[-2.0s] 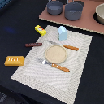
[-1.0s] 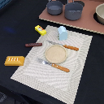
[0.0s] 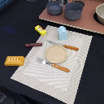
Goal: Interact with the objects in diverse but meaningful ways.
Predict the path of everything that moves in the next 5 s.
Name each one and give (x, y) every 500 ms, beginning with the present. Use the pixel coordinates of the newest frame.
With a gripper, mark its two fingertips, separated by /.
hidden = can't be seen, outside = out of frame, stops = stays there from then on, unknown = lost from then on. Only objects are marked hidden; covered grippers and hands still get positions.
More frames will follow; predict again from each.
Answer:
gray two-handled pot: (74, 11) (74, 11) (74, 11) (74, 11) (74, 11) (74, 11) (74, 11) (74, 11) (73, 11) (73, 11) (79, 7)
gripper: (66, 1)/outside (67, 4)/(70, 2) (67, 7)/(70, 5) (68, 10)/(70, 8) (68, 12)/(71, 10) (67, 13)/(70, 11) (67, 13)/(70, 11) (67, 13)/(70, 11) (67, 13)/(70, 11) (68, 13)/(70, 11) (73, 7)/(76, 5)

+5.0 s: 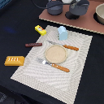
gray two-handled pot: (79, 7) (79, 2) (73, 4) (67, 7) (61, 11) (54, 15) (48, 20) (39, 26) (31, 30) (27, 31) (25, 33)
gripper: (73, 7)/(76, 5) (73, 0)/outside (65, 2)/outside (58, 4)/(62, 3) (51, 7)/(55, 6) (43, 11)/(48, 11) (35, 16)/(40, 16) (26, 20)/(31, 20) (18, 24)/(23, 25) (15, 25)/(20, 26) (13, 28)/(18, 29)

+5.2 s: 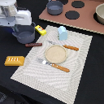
gripper: (13, 28)/(18, 29) (11, 22)/(16, 22) (18, 18)/(23, 18) (30, 14)/(35, 13) (37, 6)/(42, 5) (43, 1)/outside (45, 3)/(49, 1) (48, 3)/(51, 1) (47, 5)/(50, 3) (47, 6)/(49, 4) (46, 7)/(49, 6)

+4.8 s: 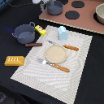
gray saucepan: (55, 8) (55, 8) (55, 8) (55, 8) (53, 7) (57, 3) (63, 0) (69, 1) (74, 4) (74, 7) (74, 10)
gripper: (46, 7)/(49, 5) (46, 8)/(49, 6) (45, 9)/(48, 7) (45, 9)/(48, 7) (45, 9)/(48, 8) (48, 6)/(51, 4) outside (61, 1)/outside (66, 7)/(69, 5) (69, 13)/(72, 11) (67, 14)/(70, 12)

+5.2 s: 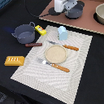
gripper: (67, 14)/(70, 12) (67, 13)/(70, 11) (70, 7)/(72, 4) (68, 0)/outside (68, 3)/(72, 1) (67, 9)/(71, 7) (66, 12)/(68, 9) (65, 16)/(66, 13) (64, 19)/(64, 16) (63, 22)/(62, 19) (63, 24)/(62, 21)

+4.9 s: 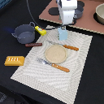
light blue milk carton: (63, 33) (63, 33) (63, 33) (63, 33) (63, 33) (63, 33) (60, 30) (56, 28) (49, 33) (38, 43) (31, 49)
gripper: (63, 24)/(62, 21) (63, 26)/(62, 23) (63, 30)/(62, 27) (62, 32)/(61, 29) (62, 32)/(61, 29) (62, 32)/(61, 29) (61, 30)/(60, 27) (55, 26)/(55, 23) (47, 32)/(47, 28) (35, 41)/(37, 37) (21, 50)/(24, 46)

